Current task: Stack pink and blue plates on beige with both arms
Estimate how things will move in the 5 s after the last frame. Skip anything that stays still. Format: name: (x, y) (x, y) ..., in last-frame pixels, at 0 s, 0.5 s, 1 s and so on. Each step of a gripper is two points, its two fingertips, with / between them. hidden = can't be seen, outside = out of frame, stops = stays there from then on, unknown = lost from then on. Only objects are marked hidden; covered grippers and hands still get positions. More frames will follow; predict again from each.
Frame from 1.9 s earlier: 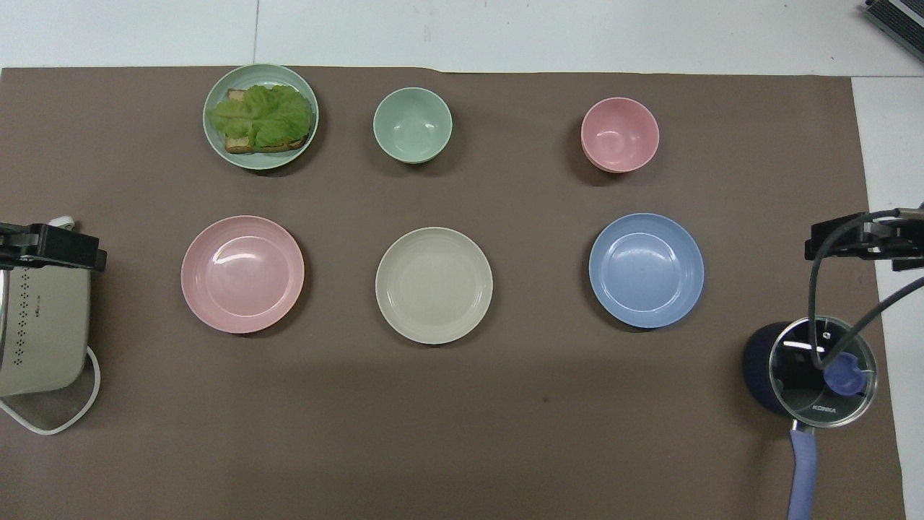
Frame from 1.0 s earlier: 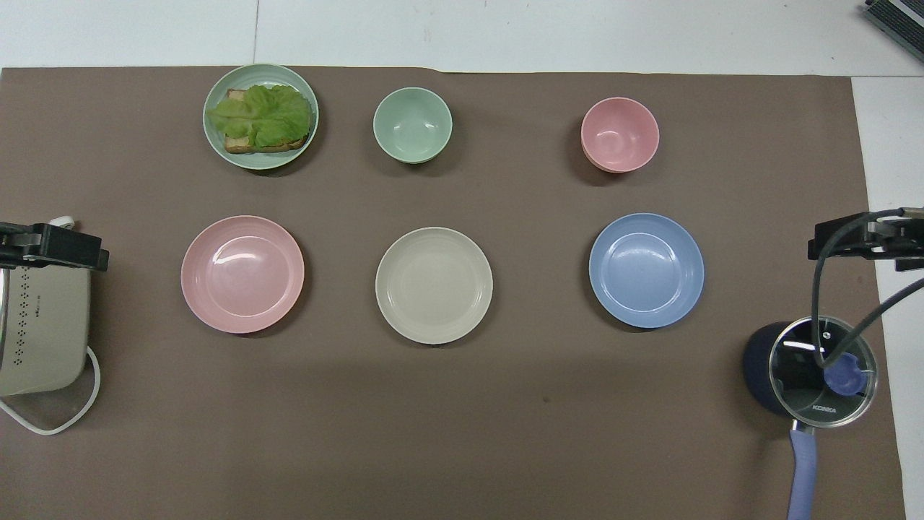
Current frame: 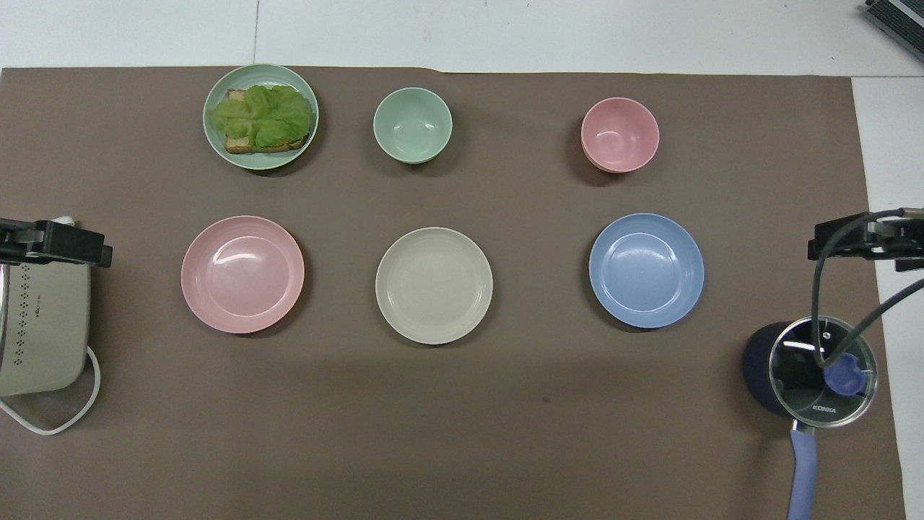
pink plate: (243, 273) (243, 273) (243, 273) (243, 273) (243, 273) (243, 273) (237, 271) (230, 263) (274, 252) (375, 259) (420, 278)
robot's left gripper: (102, 255)/(16, 254) (106, 258)/(22, 257) (140, 247)/(65, 247) (163, 242)/(99, 245) (205, 258)/(152, 259) (207, 262)/(172, 261) (181, 263)/(177, 262) (164, 256)/(161, 256) (191, 247)/(189, 247) (325, 256)/(323, 256) (365, 283)/(363, 283)

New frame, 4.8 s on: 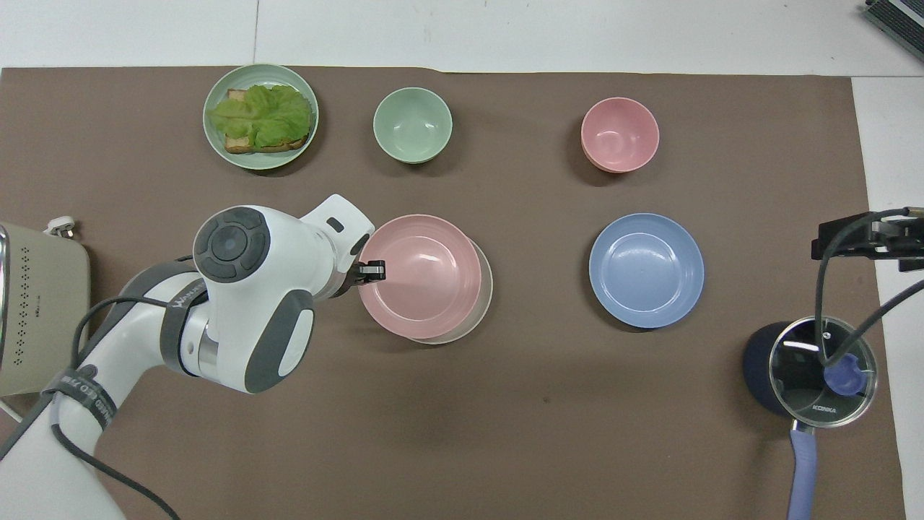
robot's left gripper: (360, 275)/(358, 275) (364, 282)/(362, 282) (366, 279)/(364, 280) (375, 274)/(339, 277) (306, 238)/(251, 246) (210, 241)/(151, 244) (154, 236)/(85, 236) (116, 244)/(37, 244) (90, 253)/(4, 253) (87, 259)/(1, 258) (88, 271)/(2, 271)
robot's right gripper: (902, 261)/(819, 250) (903, 261)/(820, 250) (904, 261)/(821, 250) (909, 262)/(826, 250) (911, 262)/(828, 250) (912, 256)/(829, 244) (887, 245)/(809, 233) (822, 254)/(757, 246) (761, 258)/(706, 252) (738, 261)/(687, 257) (714, 267)/(674, 266)

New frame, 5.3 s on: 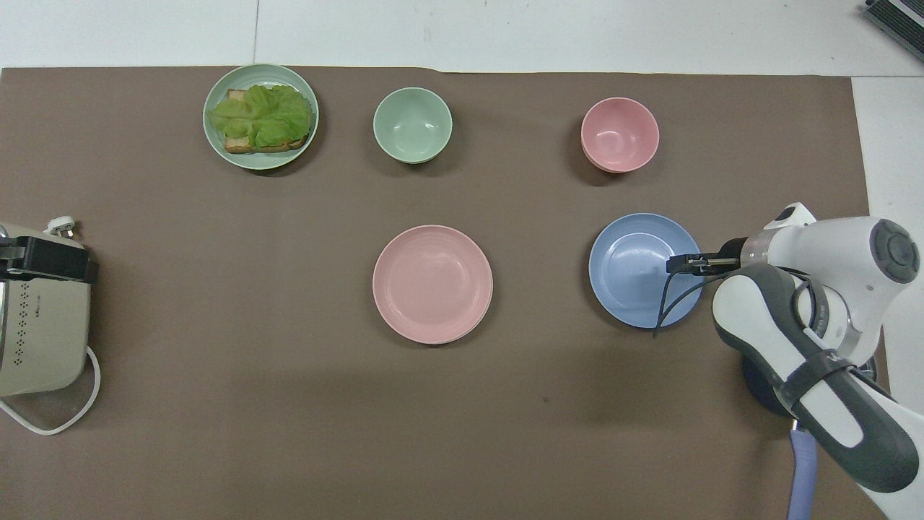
blue plate: (647, 270) (638, 270) (635, 269) (614, 268) (535, 269) (461, 272) (434, 283) stops
robot's right gripper: (702, 267)/(670, 266) (695, 267)/(678, 267) (691, 263)/(690, 263) (685, 265)/(683, 265) (599, 266)/(597, 266) (519, 272)/(518, 272) (497, 285)/(495, 285) (493, 286)/(492, 286) (507, 285)/(478, 282) (555, 252)/(507, 241) (659, 241)/(610, 224)

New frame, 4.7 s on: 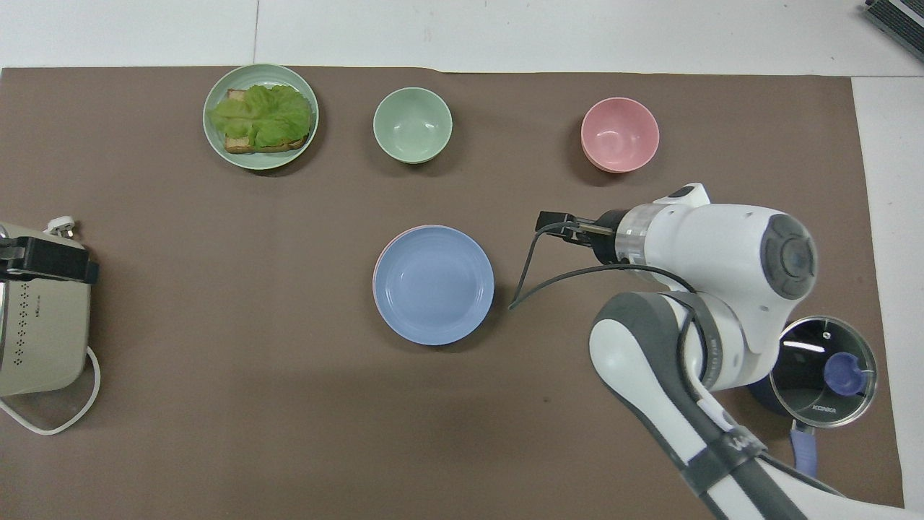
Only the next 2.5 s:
robot's right gripper: (590, 240)/(542, 225) (702, 249)/(649, 234) (841, 281)/(771, 263) (895, 272)/(815, 253) (896, 268)/(815, 249) (887, 265)/(806, 248)

